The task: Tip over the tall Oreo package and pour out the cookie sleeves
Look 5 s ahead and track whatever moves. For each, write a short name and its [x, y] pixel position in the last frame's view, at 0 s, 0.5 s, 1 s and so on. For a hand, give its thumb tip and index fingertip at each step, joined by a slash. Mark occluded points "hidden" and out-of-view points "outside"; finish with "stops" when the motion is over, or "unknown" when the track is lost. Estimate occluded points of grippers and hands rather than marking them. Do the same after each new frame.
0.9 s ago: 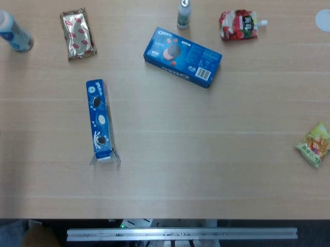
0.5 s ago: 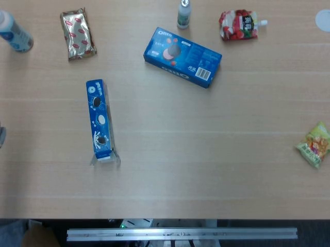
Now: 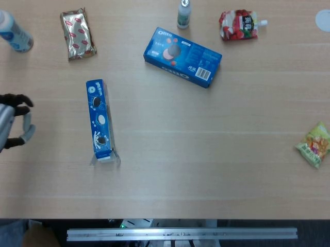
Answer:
tall blue Oreo box: [100, 120] [100, 120] [100, 120] [100, 120] [100, 120] [100, 120] [100, 120] [101, 121] [101, 123] [103, 122] [107, 107]
grey five-fingered robot hand: [33, 126]/[27, 129] [74, 128]/[69, 128] [88, 124]/[81, 126] [71, 124]/[110, 92] [78, 125]/[120, 100] [77, 122]/[118, 102] [74, 119]/[104, 102] [79, 113]/[104, 97] [82, 110]/[104, 97] [83, 111]/[104, 97] [87, 97]/[106, 84]

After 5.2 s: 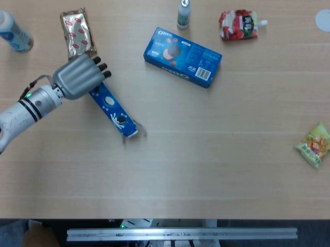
tall blue Oreo box: [108, 101] [104, 90] [102, 83] [96, 75] [87, 69] [81, 88] [93, 114] [101, 125] [106, 120] stops
dark blue cookie sleeve: hidden [128, 118] [147, 130] [151, 132] stops
grey five-fingered robot hand: [88, 91]/[106, 78] [85, 84]/[102, 69] [82, 77]/[98, 62] [75, 69]/[91, 54] [65, 63]/[80, 47] [61, 80]/[77, 64] [73, 102]/[92, 88] [73, 110]/[95, 90] [51, 105]/[70, 72] [0, 125]/[0, 120] outside

